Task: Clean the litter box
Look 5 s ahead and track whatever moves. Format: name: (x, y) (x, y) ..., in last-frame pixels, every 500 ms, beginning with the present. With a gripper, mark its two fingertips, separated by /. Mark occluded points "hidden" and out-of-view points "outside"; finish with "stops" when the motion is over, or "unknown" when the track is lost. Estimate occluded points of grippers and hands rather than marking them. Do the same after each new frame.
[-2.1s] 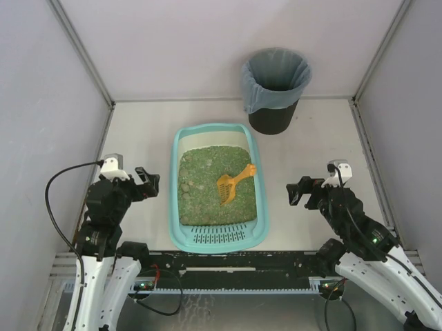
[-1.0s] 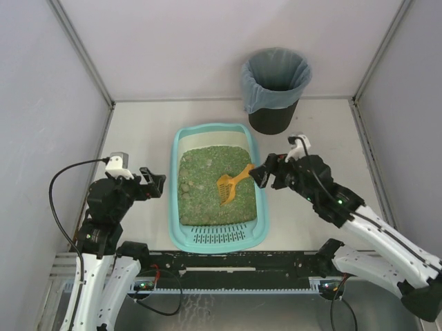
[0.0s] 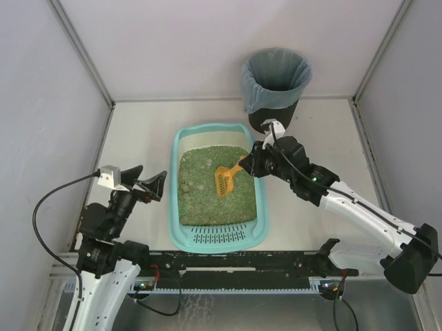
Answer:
orange slotted litter scoop: (231, 176) (232, 173) (235, 175) (235, 176) (237, 179) (237, 181) (236, 184) (236, 180) (234, 175) (223, 181) (204, 186)
robot's left gripper: (143, 166)/(165, 172) (192, 160)/(210, 176) (222, 159)/(233, 174) (227, 167)/(233, 177) (235, 178)/(235, 178) (235, 179)/(235, 179) (235, 180)/(235, 180) (207, 158)/(222, 171) (144, 169)/(163, 163) (158, 179)/(171, 177) (166, 179)/(176, 179)
robot's right gripper: (241, 163)/(243, 162) (242, 159)/(244, 159) (243, 162)/(245, 161) (243, 163)/(245, 162) (245, 166)/(247, 165) (237, 167)/(247, 163) (234, 173)/(236, 171) (238, 169)/(240, 168) (237, 160)/(240, 160) (227, 168)/(229, 169) (208, 176)/(210, 177)

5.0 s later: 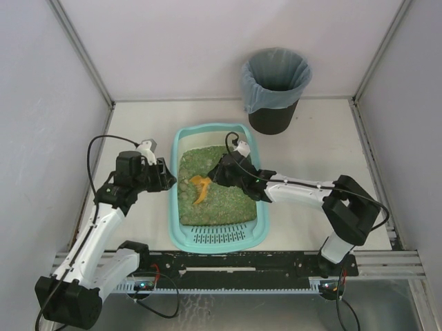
orange slotted litter scoop: (204, 186) (196, 188) (200, 191) (209, 183) (225, 167) (220, 178) (214, 176) (199, 185) (194, 189) (196, 192) (198, 190)
grey-green litter clump: (184, 188) (177, 188) (178, 190) (180, 190) (180, 190) (180, 190) (180, 190) (178, 189) (176, 189) stops
robot's right gripper: (209, 176)/(211, 176) (200, 181)/(202, 182) (209, 184)/(210, 185) (223, 175)/(224, 176) (243, 163)/(244, 164) (241, 170)/(241, 171) (225, 165)/(227, 166) (208, 178)/(210, 179) (202, 181)/(204, 182) (207, 184)/(209, 185) (209, 182)/(211, 183)

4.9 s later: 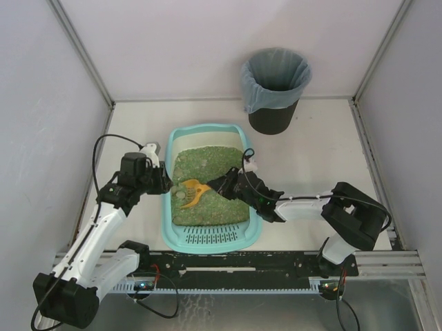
orange slotted litter scoop: (197, 192) (202, 185) (220, 179) (224, 183) (225, 178) (222, 179) (222, 176) (234, 152) (252, 118) (267, 92) (282, 66)
grey-green litter clump: (181, 195) (184, 186) (205, 178) (211, 181) (220, 183) (216, 185) (214, 184) (224, 160) (240, 127) (253, 103) (266, 80)
robot's left gripper: (166, 182)/(173, 182) (158, 177)/(168, 177) (155, 176)/(166, 176) (155, 176)/(166, 176) (153, 179)/(164, 179) (152, 180)/(165, 179) (152, 180)/(166, 179) (153, 181)/(167, 180) (157, 182)/(172, 183) stops
robot's right gripper: (209, 182)/(210, 183) (215, 178)/(216, 178) (239, 174)/(241, 175) (245, 179)/(246, 180) (248, 174)/(249, 175) (249, 172)/(249, 173) (241, 175)/(242, 176) (254, 154)/(255, 155) (301, 94)/(302, 95) (314, 56)/(316, 58) (294, 51)/(297, 51)

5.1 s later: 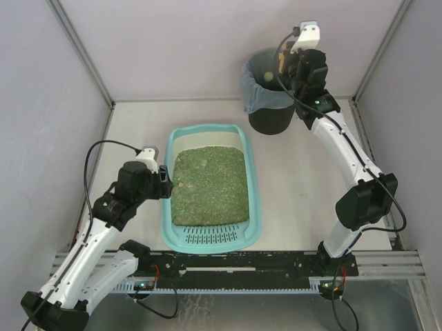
orange slotted litter scoop: (285, 62) (258, 92) (228, 126) (211, 167) (203, 181) (197, 184) (190, 187) (191, 187) (192, 186) (199, 183) (210, 179)
grey-green litter clump: (175, 190) (175, 190) (175, 190) (175, 190) (175, 190) (174, 189) (172, 188) (175, 187) (178, 186) (184, 183) (192, 179)
small grey litter clump: (181, 185) (181, 185) (181, 185) (181, 185) (181, 185) (178, 184) (175, 182) (176, 182) (179, 181) (184, 179) (192, 174)
robot's right gripper: (290, 50)/(293, 50) (284, 60)/(287, 59) (239, 119)/(241, 118) (217, 157)/(219, 157) (209, 169)/(211, 170) (194, 173)/(196, 174) (199, 178)/(201, 179) (200, 179)/(202, 180) (206, 177)/(208, 178) (213, 175)/(215, 176) (232, 168)/(233, 169)

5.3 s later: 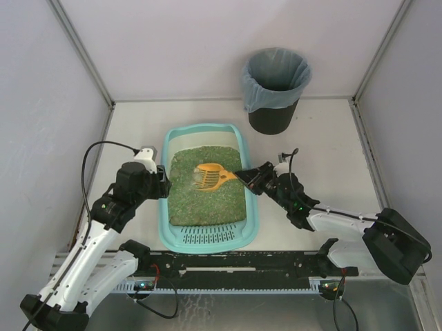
orange slotted litter scoop: (216, 177) (215, 175) (215, 172) (212, 172) (209, 172) (207, 170) (210, 170) (222, 146) (280, 82) (294, 63) (289, 69)
grey-green litter clump: (198, 177) (205, 172) (209, 167) (205, 166) (201, 167) (198, 167) (200, 167) (213, 142) (276, 73) (294, 58) hidden
small grey litter clump: (196, 170) (201, 167) (204, 164) (199, 166) (193, 169) (192, 169) (195, 168) (207, 144) (270, 75) (289, 58) hidden
robot's right gripper: (235, 172)/(236, 173) (235, 171)/(236, 172) (236, 168)/(237, 169) (233, 167)/(233, 168) (231, 165)/(231, 166) (229, 164)/(230, 165) (232, 162)/(233, 164) (246, 143)/(246, 144) (303, 87)/(304, 88) (307, 55)/(310, 56) (288, 61)/(291, 61)

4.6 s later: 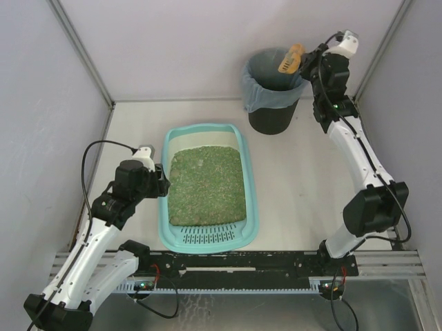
orange slotted litter scoop: (295, 61) (287, 71) (265, 98) (233, 136) (212, 163) (200, 166) (188, 170) (185, 174) (185, 177) (185, 178) (188, 176)
robot's right gripper: (305, 53)/(308, 54) (289, 62)/(292, 62) (273, 79)/(275, 78) (221, 138)/(223, 138) (216, 153)/(219, 153) (206, 155)/(208, 156) (191, 161)/(193, 162) (193, 166)/(194, 167) (195, 169)/(196, 169) (197, 171)/(198, 171) (199, 168)/(200, 169)

